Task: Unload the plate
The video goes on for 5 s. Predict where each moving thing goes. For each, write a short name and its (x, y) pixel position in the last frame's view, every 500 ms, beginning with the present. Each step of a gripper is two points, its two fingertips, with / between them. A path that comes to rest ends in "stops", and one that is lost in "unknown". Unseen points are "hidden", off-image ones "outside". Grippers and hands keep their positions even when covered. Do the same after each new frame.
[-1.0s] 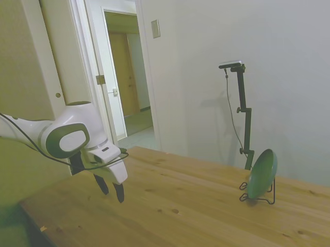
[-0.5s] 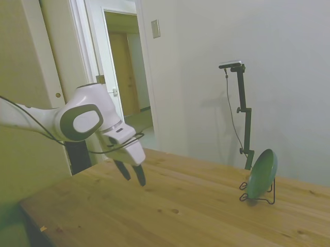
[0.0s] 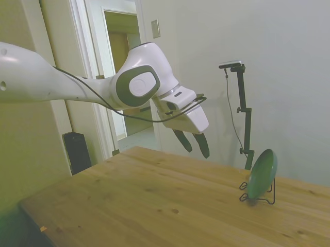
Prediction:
green plate: (262, 174) (262, 174) (262, 174) (262, 174) (262, 174) (262, 174) (262, 174) (262, 174) (262, 175) (256, 165) (220, 147)
gripper: (200, 160)/(185, 154) (230, 150)/(212, 146) (259, 142)/(238, 142) (262, 152)/(241, 151) (281, 151)/(256, 151) (289, 159)/(265, 159) (292, 159)/(270, 161) (286, 164)/(272, 165) (279, 165)/(275, 165) (274, 157)/(274, 157) (237, 135)/(237, 135)

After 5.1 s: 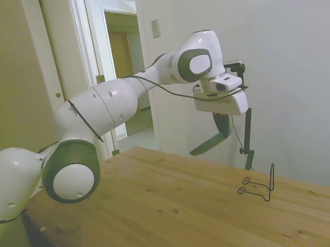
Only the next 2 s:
green plate: (210, 143) (192, 157) (192, 169) (195, 174) (197, 174)
gripper: (227, 135)/(227, 135) (206, 155)/(206, 155) (206, 170)/(206, 170) (211, 176)/(211, 176) (211, 168)/(207, 166)

